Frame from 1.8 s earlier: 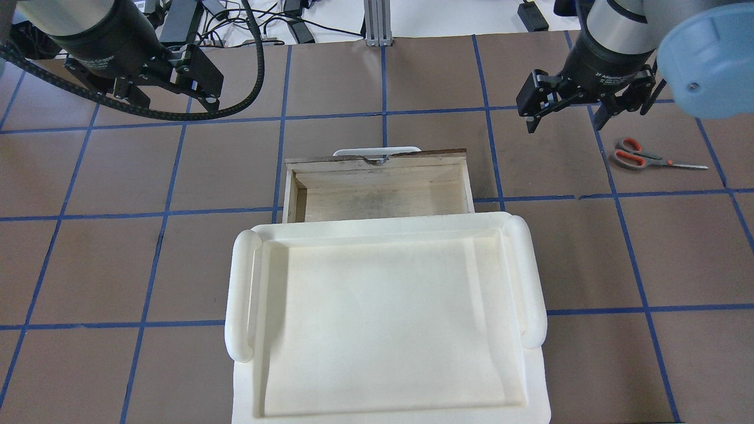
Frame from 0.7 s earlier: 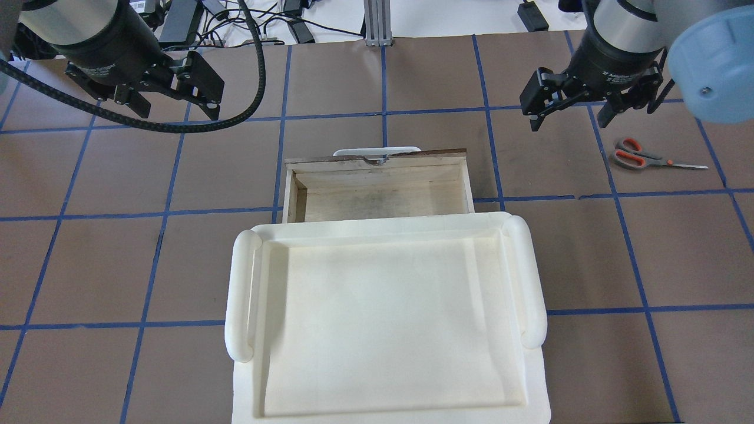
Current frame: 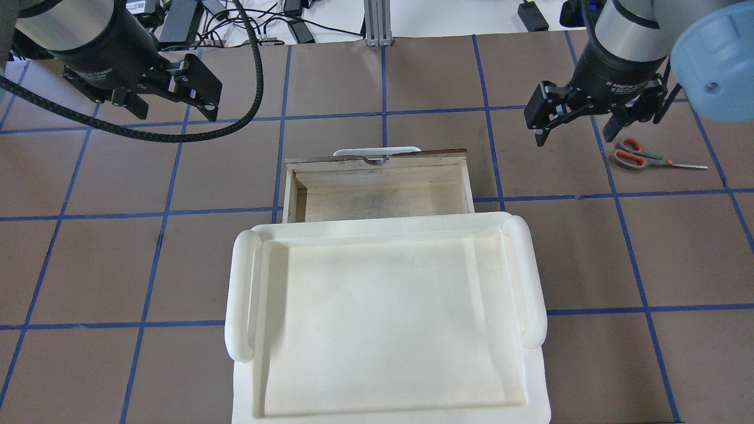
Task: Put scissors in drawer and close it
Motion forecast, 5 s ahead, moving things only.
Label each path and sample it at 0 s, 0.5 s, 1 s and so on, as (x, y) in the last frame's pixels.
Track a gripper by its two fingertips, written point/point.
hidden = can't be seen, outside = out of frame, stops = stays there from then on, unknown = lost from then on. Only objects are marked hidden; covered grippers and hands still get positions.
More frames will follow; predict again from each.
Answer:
robot's right gripper: (541, 141)/(604, 138) (540, 141)/(602, 137) (554, 129)/(613, 118) (596, 123)/(648, 104) (630, 118)/(669, 93) (661, 131)/(684, 99) (675, 140)/(685, 104) (672, 152)/(676, 117) (667, 161)/(669, 131) (665, 165)/(666, 136) (664, 169)/(664, 141)

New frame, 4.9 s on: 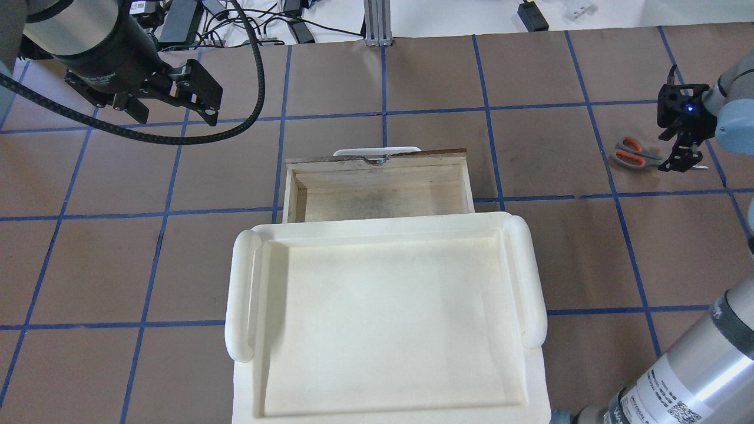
orange and grey scissors: (653, 158) (653, 158) (653, 158) (657, 149) (648, 119) (580, 109) (501, 116) (426, 147) (391, 174) (378, 195) (380, 208)
robot's left gripper: (151, 120)/(215, 122) (153, 121)/(214, 127) (152, 117)/(212, 129) (138, 113)/(200, 123) (129, 114)/(193, 118) (126, 115)/(191, 117) (126, 120)/(190, 122) (131, 132)/(194, 133) (128, 145)/(191, 146) (110, 162)/(175, 162) (110, 164)/(175, 164)
robot's right gripper: (664, 168)/(665, 140) (662, 172)/(662, 145) (662, 166)/(661, 154) (671, 156)/(670, 145) (664, 124)/(662, 113) (599, 106)/(594, 94) (514, 123)/(510, 110) (434, 156)/(430, 142) (399, 186)/(395, 173) (393, 213)/(389, 200) (391, 217)/(386, 202)

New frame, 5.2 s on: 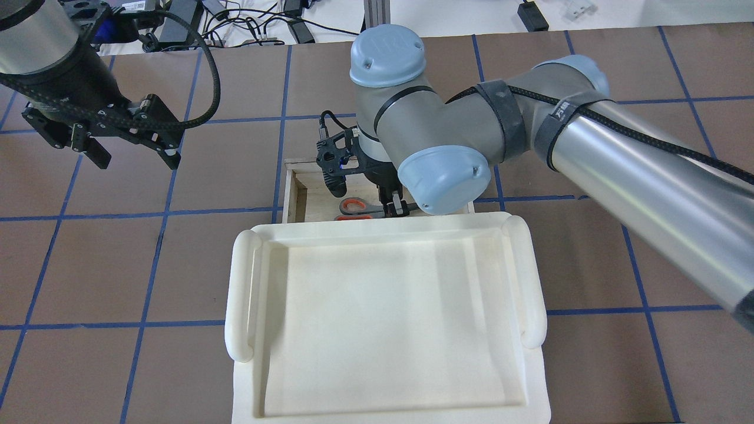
robot's left gripper: (111, 164)/(176, 163) (113, 148)/(177, 147) (144, 119)/(204, 120) (214, 97)/(267, 102) (278, 90)/(325, 98) (299, 99)/(343, 105) (307, 107)/(351, 114) (325, 125)/(367, 131) (337, 140)/(378, 145) (340, 151)/(382, 155) (340, 154)/(382, 157)
robot's right gripper: (388, 214)/(381, 186) (407, 154)/(424, 110) (468, 106)/(508, 75) (502, 94)/(553, 76) (511, 87)/(565, 74) (516, 100)/(574, 92) (519, 101)/(578, 94) (521, 106)/(582, 98) (523, 113)/(585, 106) stops

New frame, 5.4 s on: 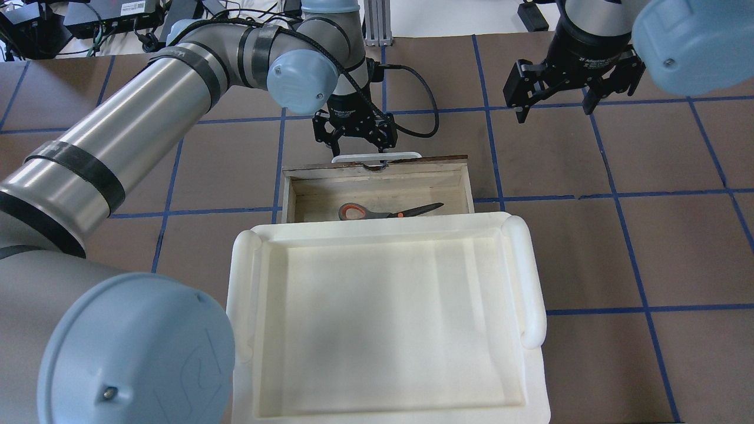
wooden drawer with white handle: (378, 201) (378, 205) (378, 208) (378, 212) (378, 216) (378, 221) (378, 231) (377, 241) (377, 250) (378, 262) (378, 267)
robot's left gripper: (338, 154)/(381, 158) (336, 154)/(378, 157) (333, 153)/(377, 157) (333, 154)/(377, 157) (333, 158)/(377, 161) (332, 162)/(377, 165) (329, 173)/(374, 176) (326, 181)/(371, 185) (322, 192)/(369, 196) (320, 204)/(367, 207) (317, 211)/(366, 214)

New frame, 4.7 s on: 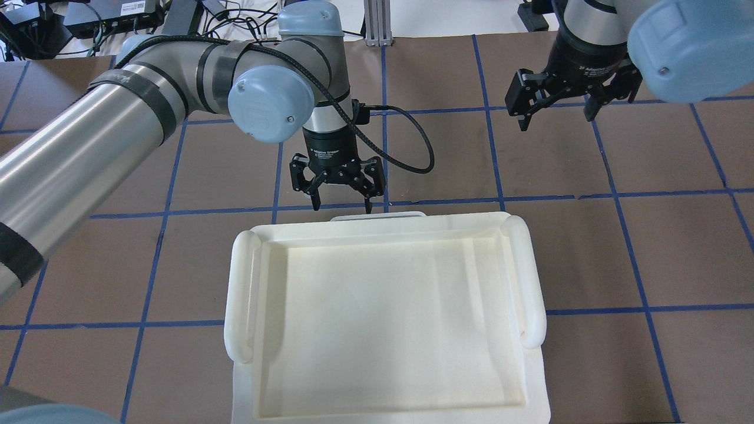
robot's left gripper: (319, 207)/(367, 210) (317, 213)/(365, 215) (315, 220)/(364, 222) (313, 225)/(362, 228) (312, 230)/(362, 232) (312, 236)/(363, 238) (313, 239)/(364, 241) (310, 230)/(361, 232) (284, 196)/(339, 200) (213, 154)/(273, 151) (160, 112)/(224, 108)

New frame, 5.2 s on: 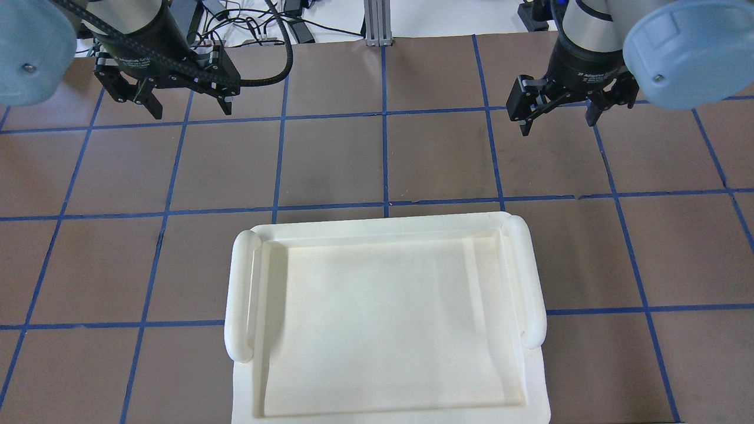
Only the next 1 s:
robot's left gripper: (162, 114)/(226, 109) (177, 120)/(239, 111) (154, 122)/(218, 114)

